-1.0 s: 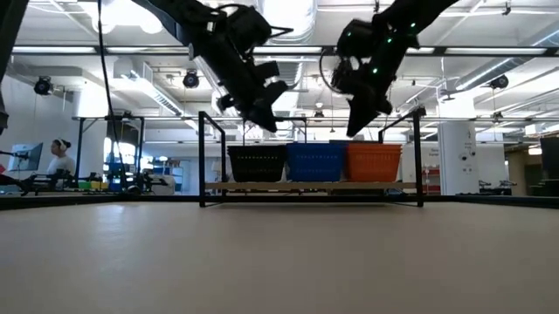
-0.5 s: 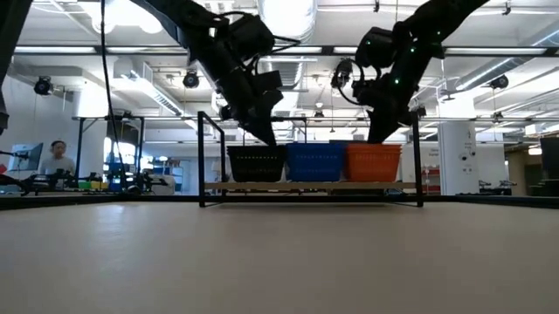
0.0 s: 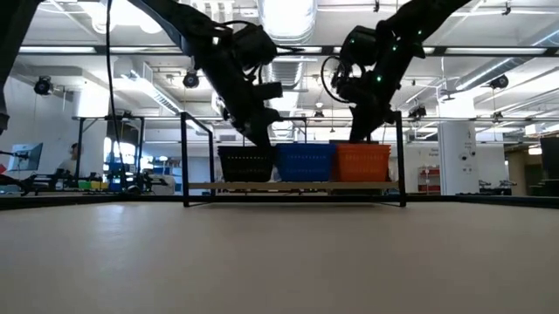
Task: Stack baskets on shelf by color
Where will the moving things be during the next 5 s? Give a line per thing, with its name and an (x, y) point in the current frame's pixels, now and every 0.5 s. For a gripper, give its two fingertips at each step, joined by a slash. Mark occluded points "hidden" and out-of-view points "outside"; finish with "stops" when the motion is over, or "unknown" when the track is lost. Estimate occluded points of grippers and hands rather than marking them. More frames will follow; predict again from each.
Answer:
robot's left gripper: (268, 150)/(268, 150) (263, 100)/(263, 100) (234, 59)/(234, 59) (166, 72)/(166, 72) (143, 84)/(143, 84) (142, 91)/(142, 91) stops
robot's right gripper: (351, 144)/(351, 144) (368, 92)/(368, 92) (412, 67)/(412, 68) (431, 71)/(431, 71) (464, 59)/(464, 59) (448, 68)/(447, 68) (426, 111)/(426, 111) stops

